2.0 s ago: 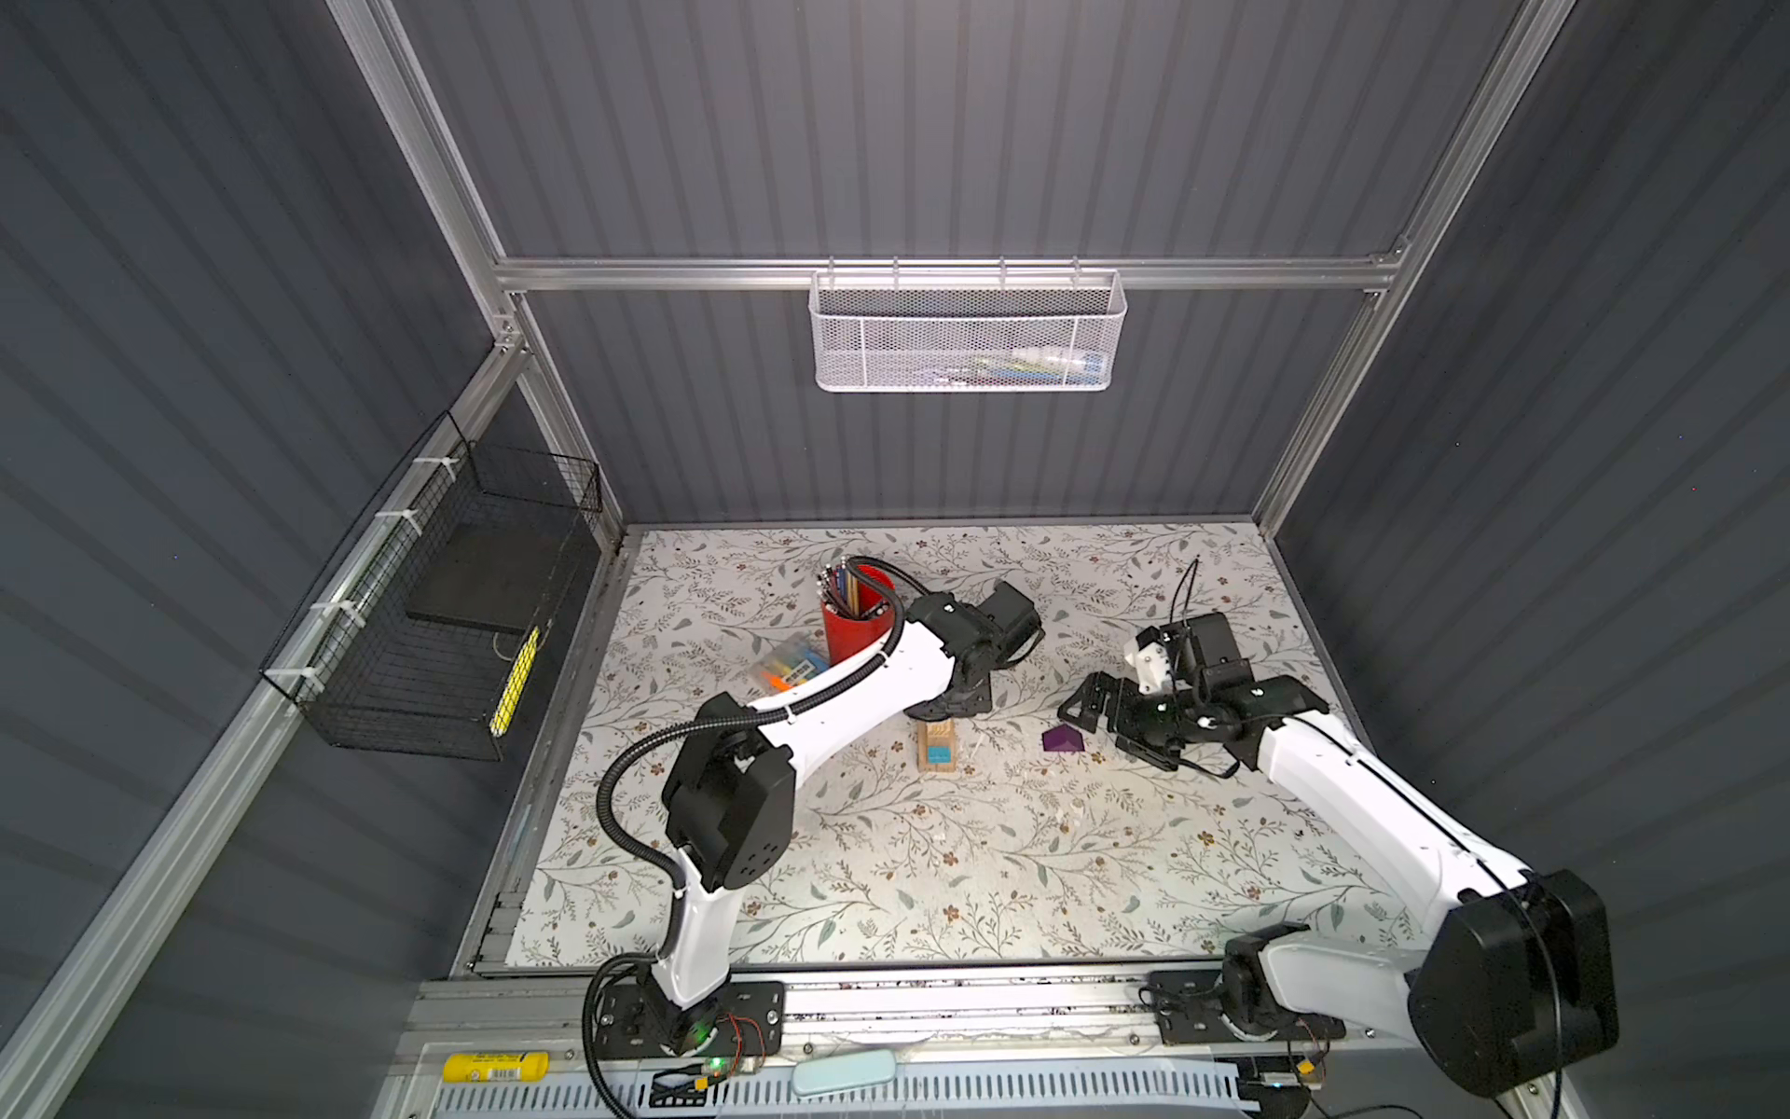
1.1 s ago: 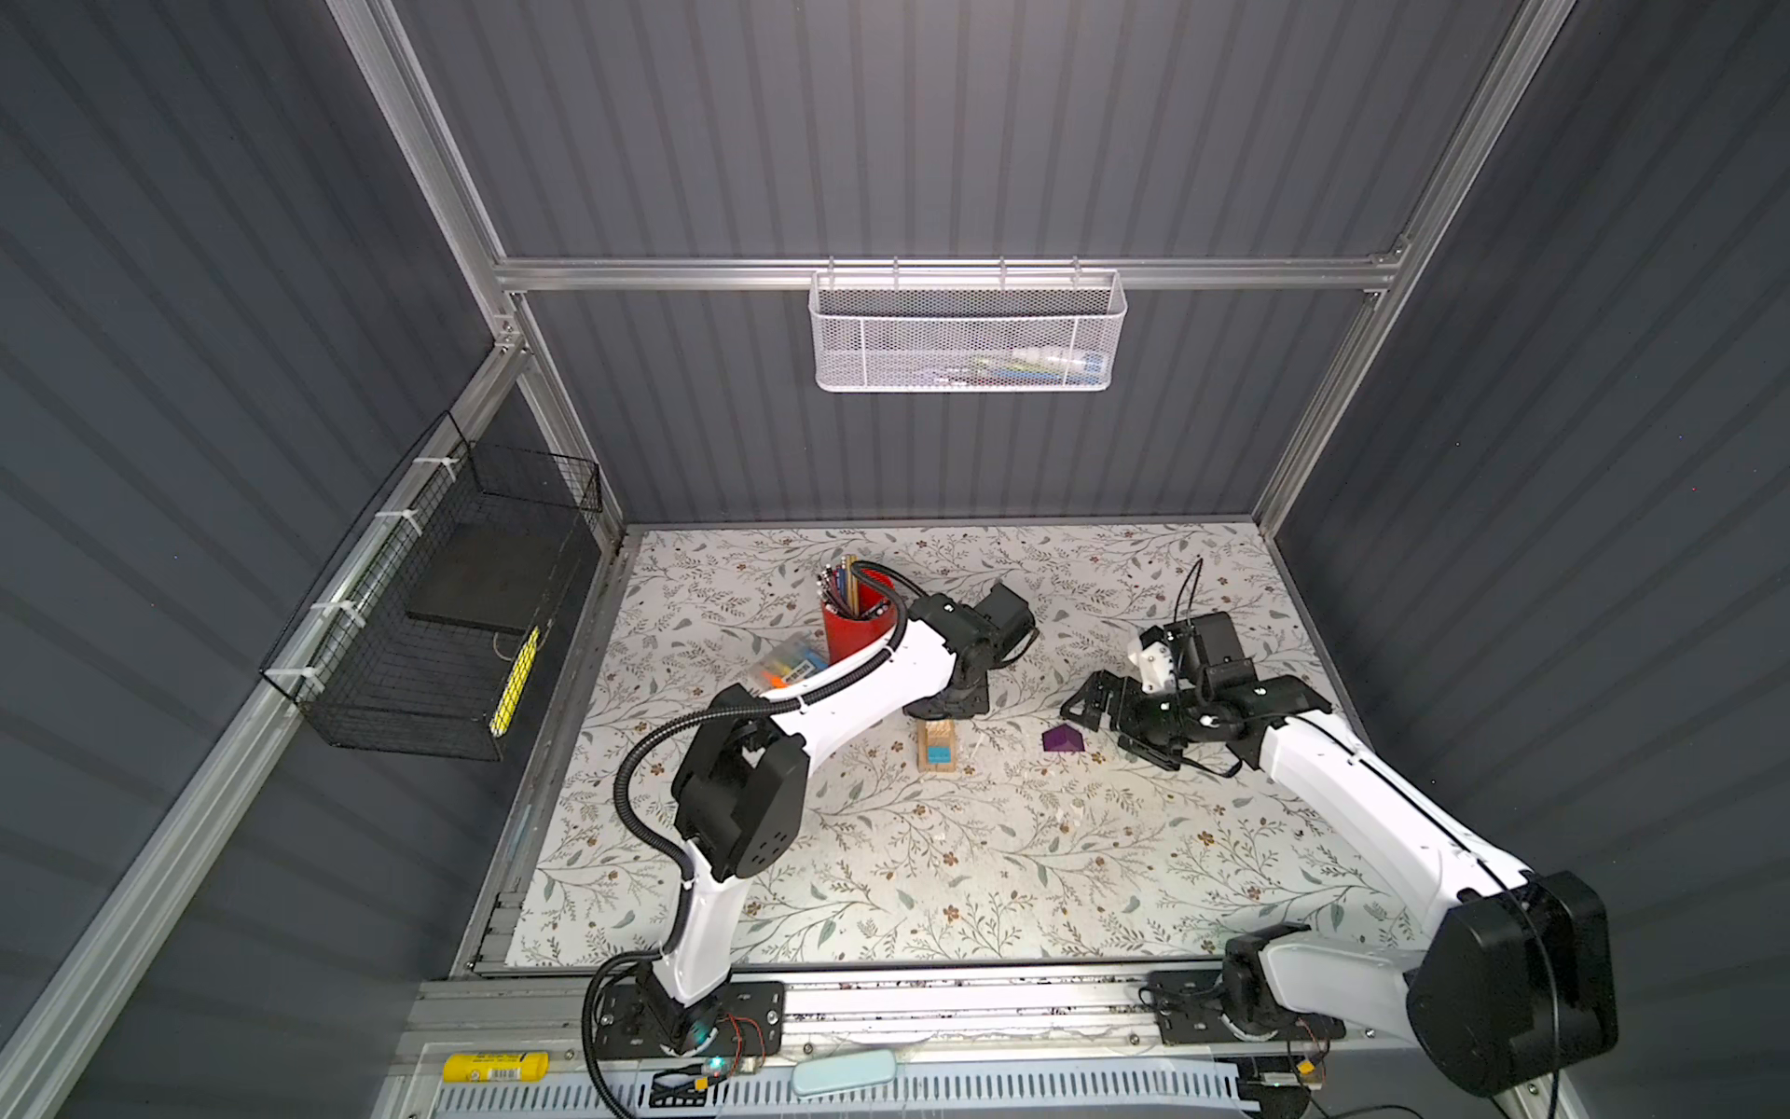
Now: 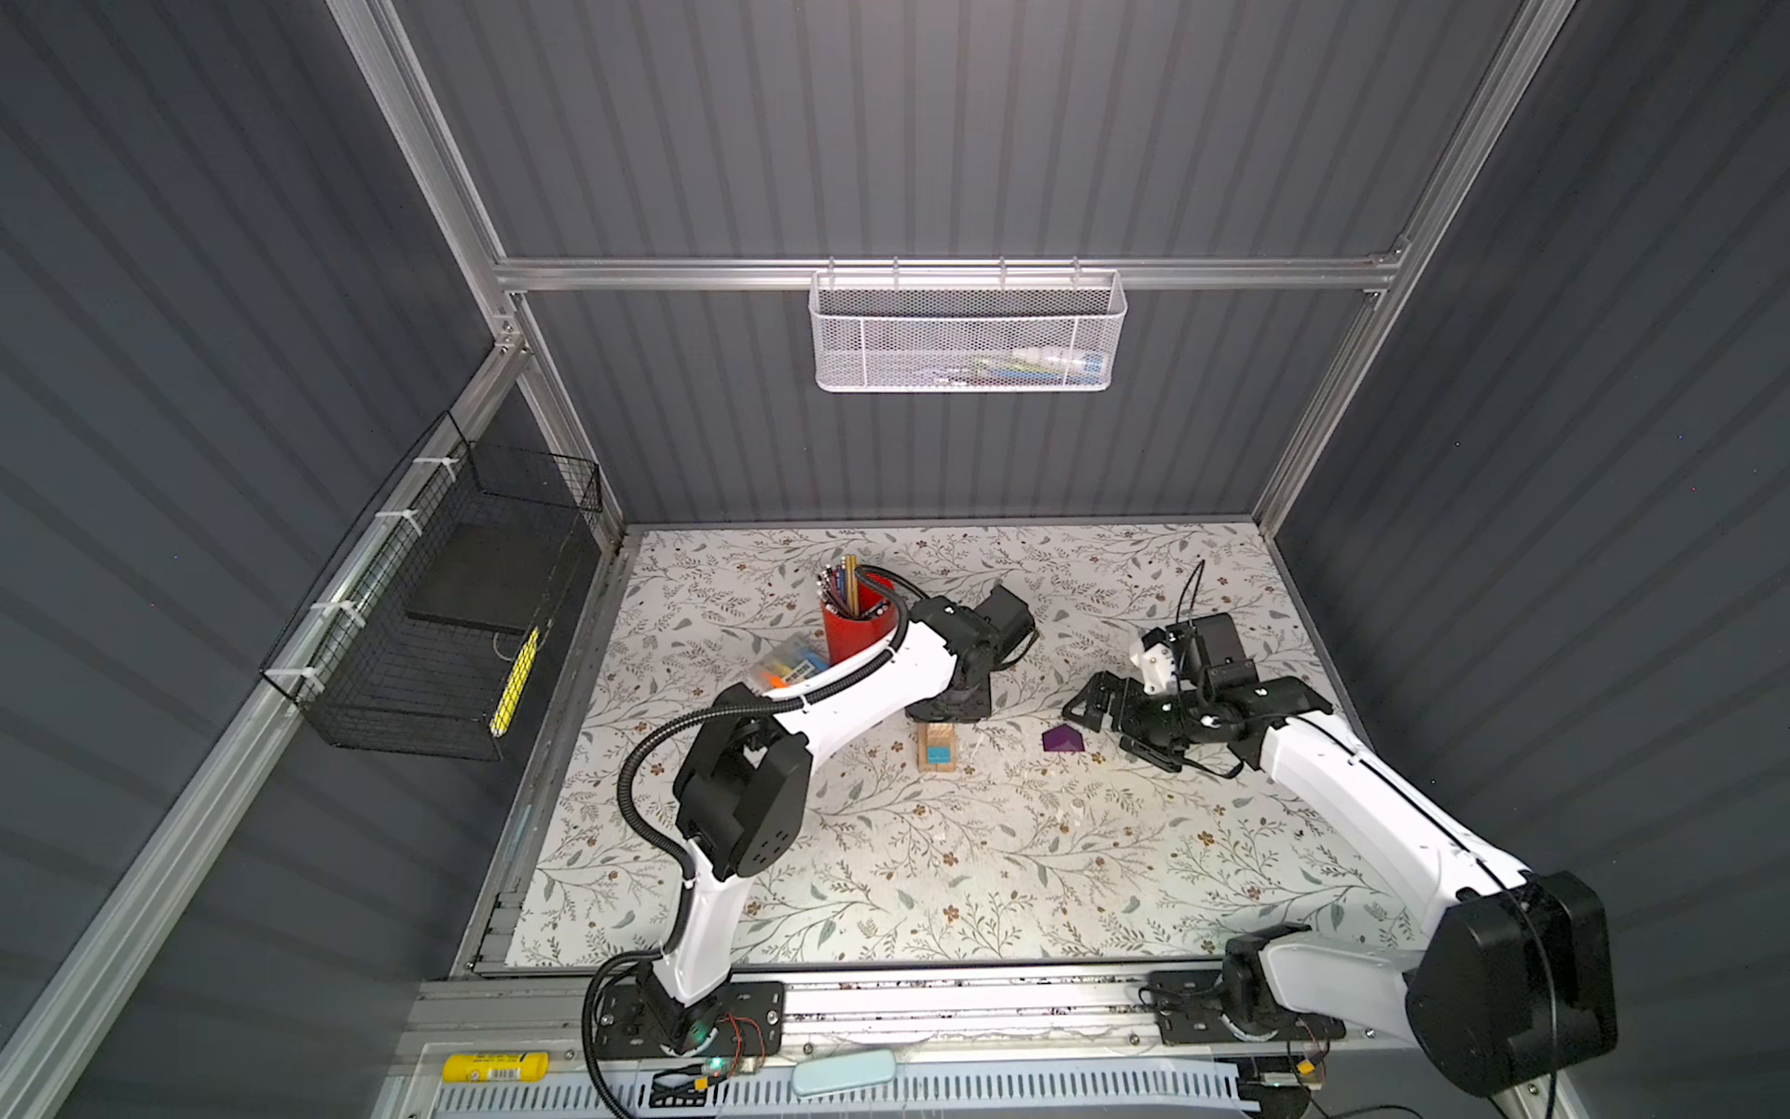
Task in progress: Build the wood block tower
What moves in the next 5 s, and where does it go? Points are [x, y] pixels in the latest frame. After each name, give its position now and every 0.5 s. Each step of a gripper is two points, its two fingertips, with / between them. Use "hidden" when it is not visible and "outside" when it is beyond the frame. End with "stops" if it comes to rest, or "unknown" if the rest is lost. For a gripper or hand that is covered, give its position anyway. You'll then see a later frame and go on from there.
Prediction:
robot's left gripper: [926, 708]/[953, 708] [927, 713]/[950, 714] [921, 712]/[956, 714] [905, 677]/[959, 676] [873, 690]/[945, 688] [866, 687]/[941, 683] [866, 685]/[941, 681] [857, 690]/[933, 685] stops
robot's right gripper: [1065, 712]/[1119, 743] [1065, 713]/[1119, 744] [1066, 713]/[1121, 744] [1051, 687]/[1106, 710] [1025, 681]/[1077, 703] [1015, 700]/[1062, 716] [1024, 746]/[1067, 756] [1031, 757]/[1075, 759] [1031, 747]/[1071, 753] stops

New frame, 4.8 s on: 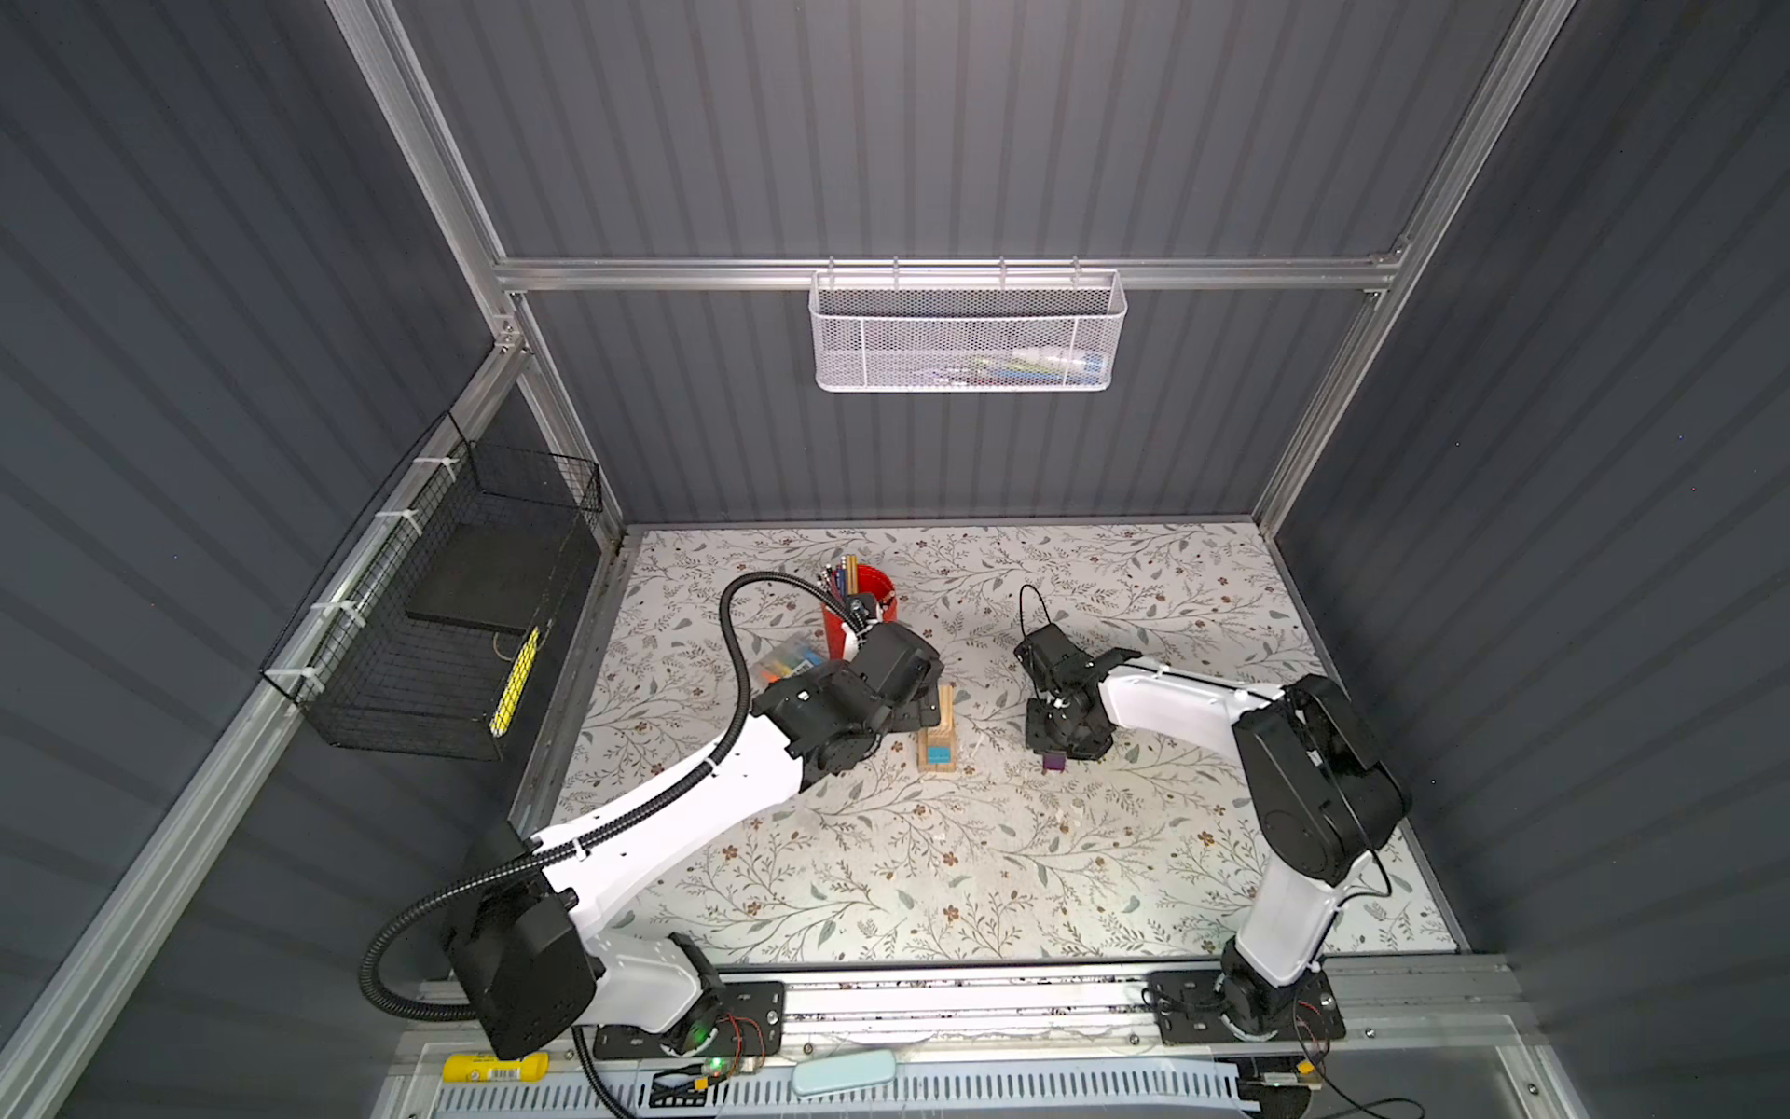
purple triangular block: [1054, 758] [1051, 747] [1023, 723] [966, 711] [949, 708] stops
robot's left gripper: [844, 687]/[921, 681] [834, 692]/[910, 685] [801, 713]/[878, 700] [783, 733]/[859, 716] [774, 739]/[850, 719] stops
robot's right gripper: [1041, 744]/[1062, 746] [1043, 733]/[1064, 735] [1010, 706]/[1033, 708] [950, 698]/[973, 698] [934, 696]/[957, 696] stops

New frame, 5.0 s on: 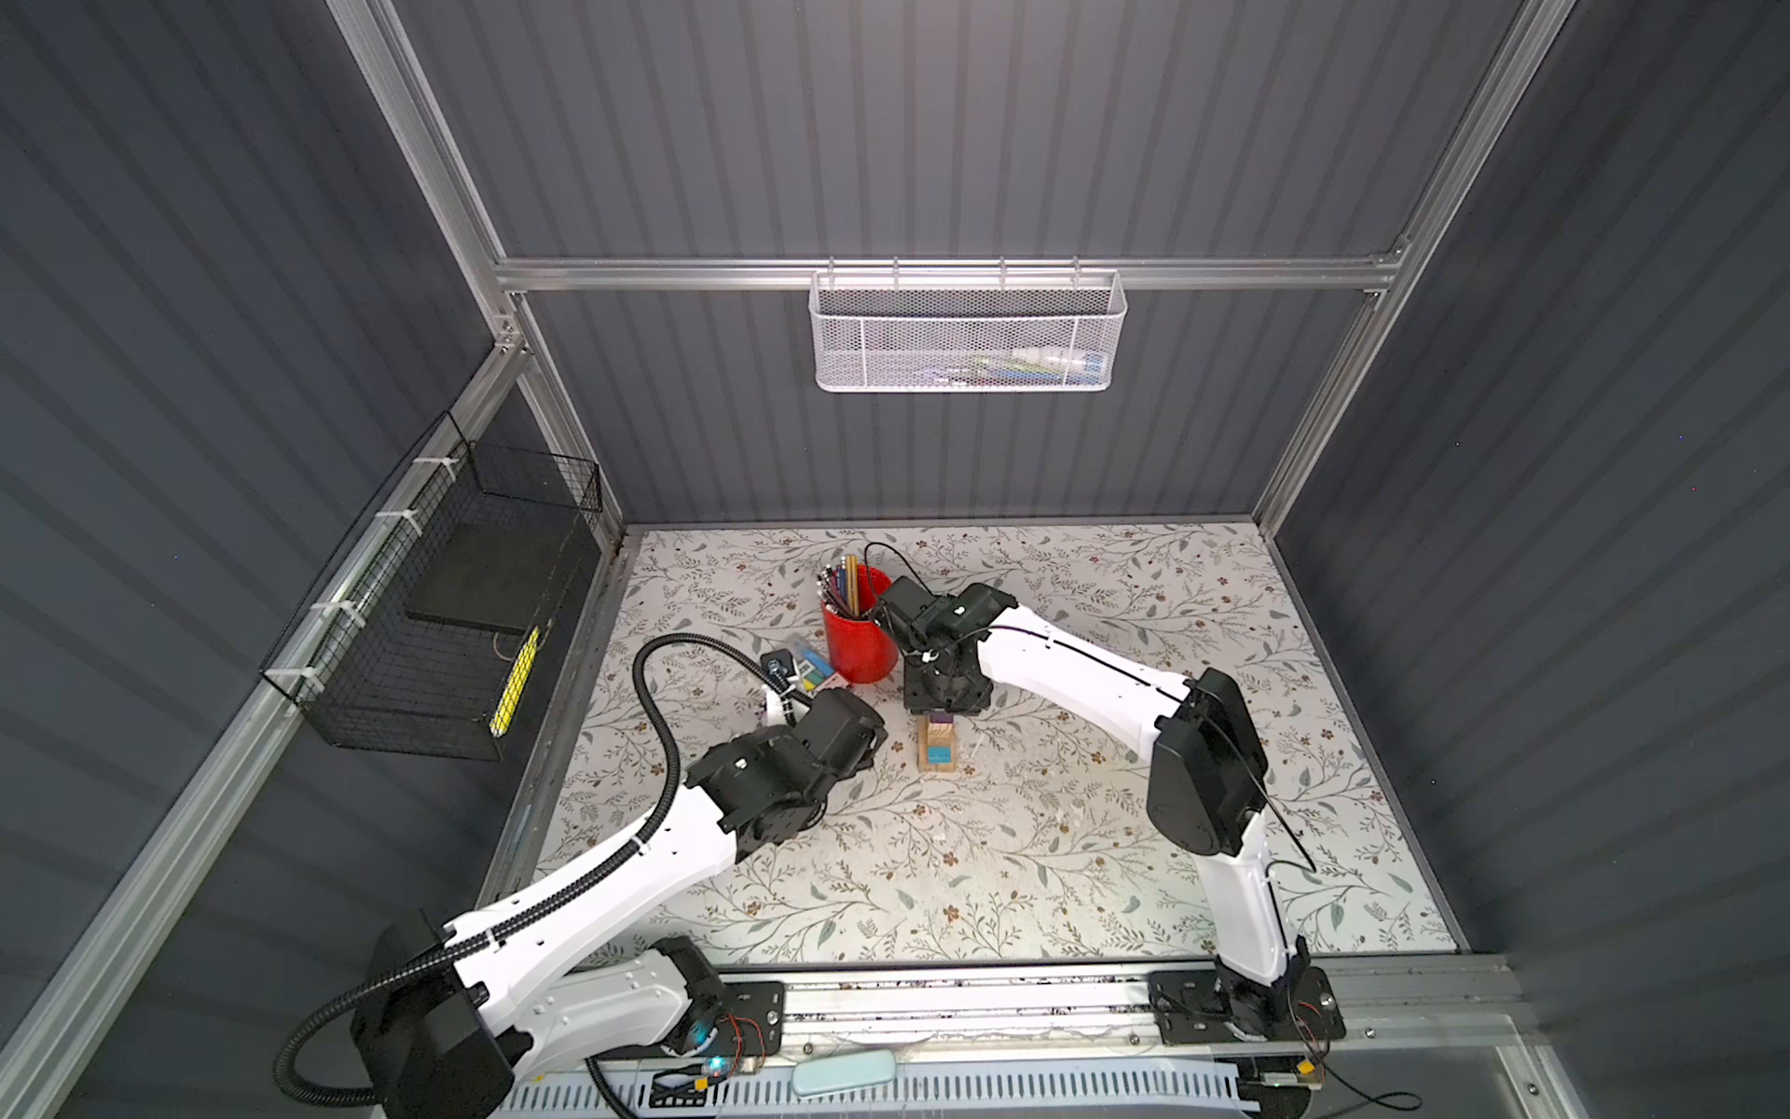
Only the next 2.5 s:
robot's left gripper: [768, 741]/[845, 721] [749, 729]/[828, 707] [625, 737]/[696, 694] [663, 719]/[732, 702] [681, 683]/[747, 671] [680, 685]/[747, 674]
robot's right gripper: [923, 705]/[954, 705] [916, 677]/[980, 678] [1153, 636]/[1229, 656] [1174, 675]/[1243, 690] [1159, 663]/[1226, 668] [1160, 658]/[1227, 663]

